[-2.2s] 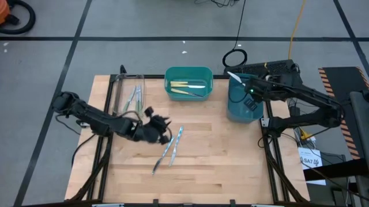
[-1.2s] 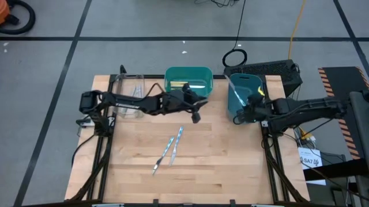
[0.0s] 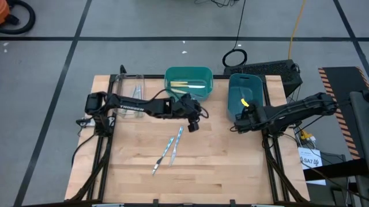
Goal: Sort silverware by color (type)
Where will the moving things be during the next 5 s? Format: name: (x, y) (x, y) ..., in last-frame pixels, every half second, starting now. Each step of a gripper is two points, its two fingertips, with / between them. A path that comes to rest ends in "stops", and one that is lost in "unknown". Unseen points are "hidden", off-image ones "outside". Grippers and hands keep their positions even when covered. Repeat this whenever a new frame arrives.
knife with blue patterned handle: (176, 146) (176, 146) (176, 146) (177, 147) (178, 147) (182, 149) (187, 155) (184, 158) (186, 160) (187, 160) (190, 156)
robot's left gripper: (201, 110)/(202, 113) (187, 131)/(188, 134) (179, 134)/(181, 138) (177, 136)/(182, 142) (181, 139)/(183, 142) (189, 144)/(190, 145) (195, 155)/(195, 155) (193, 158)/(193, 159) (194, 161)/(195, 162) (195, 162)/(195, 163) (195, 151)/(197, 159)
robot's right gripper: (249, 112)/(254, 111) (227, 115)/(232, 111) (210, 140)/(212, 134) (208, 152)/(209, 147) (208, 160)/(209, 154) (209, 164)/(210, 159) (209, 162)/(210, 156) (209, 161)/(211, 155) (205, 162)/(206, 156) stops

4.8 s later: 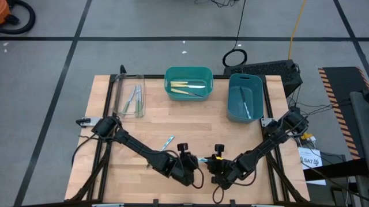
knife with blue patterned handle: (187, 158) (195, 153) (199, 144) (206, 133) (214, 112) (233, 97) (245, 98) (248, 101) (246, 101) (242, 101) (238, 104)
robot's left gripper: (196, 157)/(197, 162) (195, 149)/(197, 158) (184, 137)/(187, 145) (177, 141)/(180, 149) (180, 145)/(182, 154) (180, 150)/(181, 159) stops
robot's right gripper: (204, 161)/(204, 159) (209, 156)/(210, 154) (215, 150)/(216, 148) (221, 140)/(222, 138) (228, 124)/(229, 123) (242, 111)/(244, 110) (251, 112)/(253, 112) (256, 116)/(258, 116) (255, 113)/(257, 113) (252, 109)/(254, 108) (248, 109)/(251, 107)

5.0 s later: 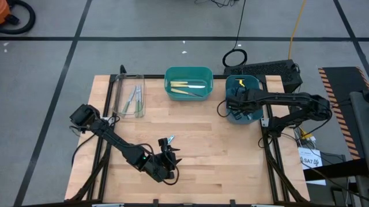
knife with blue patterned handle: (160, 152) (160, 152) (160, 152) (160, 152) (160, 152) (160, 152) (160, 152) (160, 152) (165, 156) (169, 162) (171, 162)
robot's left gripper: (180, 150)/(182, 159) (176, 148)/(178, 156) (169, 144)/(171, 152) (165, 143)/(168, 150) (166, 144)/(169, 152) (166, 144)/(169, 151) (166, 140)/(170, 146) (169, 146)/(170, 147) (177, 152)/(177, 153) (181, 159)/(182, 160) (182, 161)/(182, 162)
robot's right gripper: (248, 109)/(251, 107) (249, 107)/(251, 106) (229, 115)/(232, 113) (214, 143)/(215, 139) (205, 159)/(205, 155) (202, 161)/(203, 158) (202, 161)/(203, 158) (202, 161)/(203, 158) (199, 161)/(200, 157) (191, 162)/(193, 154) (186, 164)/(187, 157)

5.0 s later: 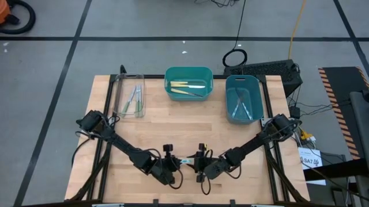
knife with blue patterned handle: (171, 162) (172, 159) (187, 151) (202, 133) (216, 114) (227, 100) (238, 99) (244, 100) (241, 104) (238, 107) (238, 107)
robot's left gripper: (182, 161)/(182, 162) (183, 160)/(183, 163) (183, 149)/(186, 159) (184, 149)/(188, 158) (184, 150)/(188, 159) (184, 151)/(188, 161) (182, 153)/(186, 163) (182, 153)/(186, 163) (182, 152)/(186, 162) (182, 152)/(186, 162) (185, 153)/(186, 158)
robot's right gripper: (186, 164)/(187, 158) (187, 162)/(187, 159) (198, 154)/(199, 152) (215, 141)/(216, 139) (230, 124)/(232, 122) (235, 107)/(237, 105) (246, 105)/(248, 104) (252, 106)/(254, 105) (253, 106)/(256, 105) (252, 107)/(255, 105) (226, 113)/(228, 109)

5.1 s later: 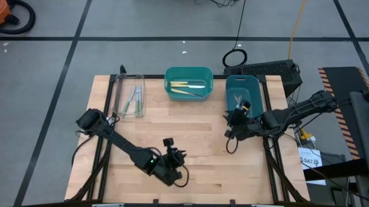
robot's left gripper: (186, 151)/(186, 155) (192, 149)/(192, 149) (190, 146)/(190, 146) (177, 142)/(177, 142) (169, 142)/(169, 142) (158, 136)/(158, 136) (155, 135)/(155, 135) (152, 133)/(152, 133) (150, 129)/(150, 129) (147, 125)/(147, 125) (144, 124)/(144, 124)
robot's right gripper: (224, 114)/(225, 111) (218, 128)/(218, 128) (219, 140)/(219, 140) (223, 142)/(223, 142) (225, 142)/(225, 142) (227, 141)/(227, 141) (228, 140)/(228, 140) (230, 139)/(230, 139) (232, 138)/(232, 138) stops

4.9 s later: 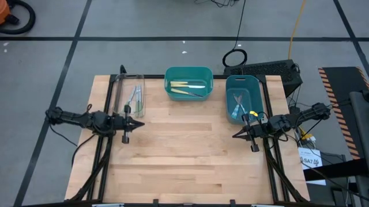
robot's right gripper: (232, 137)/(232, 137) (232, 137)/(232, 137) (232, 137)/(232, 137) (232, 134)/(232, 134) (231, 129)/(231, 129) stops

